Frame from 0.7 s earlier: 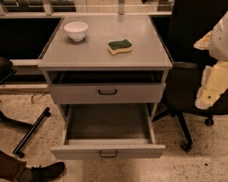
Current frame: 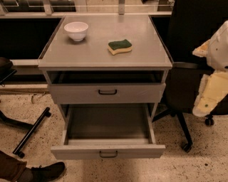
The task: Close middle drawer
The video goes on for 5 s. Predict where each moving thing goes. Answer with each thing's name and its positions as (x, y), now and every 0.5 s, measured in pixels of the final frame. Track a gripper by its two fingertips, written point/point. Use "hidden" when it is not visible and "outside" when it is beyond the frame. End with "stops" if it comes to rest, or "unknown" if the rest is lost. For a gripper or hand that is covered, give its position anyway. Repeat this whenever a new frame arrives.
gray drawer with black handle: (108, 132) (108, 132) (108, 132) (108, 132) (108, 132) (108, 132) (108, 132) (108, 132) (108, 132) (108, 130) (108, 124)
robot gripper: (193, 53)/(197, 113) (179, 84)/(177, 141) (165, 115)/(157, 170) (161, 122)/(153, 174) (156, 130)/(148, 179) (152, 137)/(144, 181) (148, 143)/(141, 181) (144, 148)/(139, 181) (136, 154)/(132, 181) (127, 155)/(123, 181) (119, 147)/(113, 181)

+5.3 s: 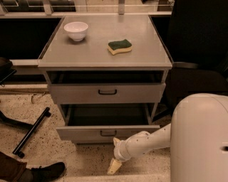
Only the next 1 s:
robot gripper: (114, 139)/(109, 173) (114, 137)/(110, 170) (113, 133)/(112, 161)

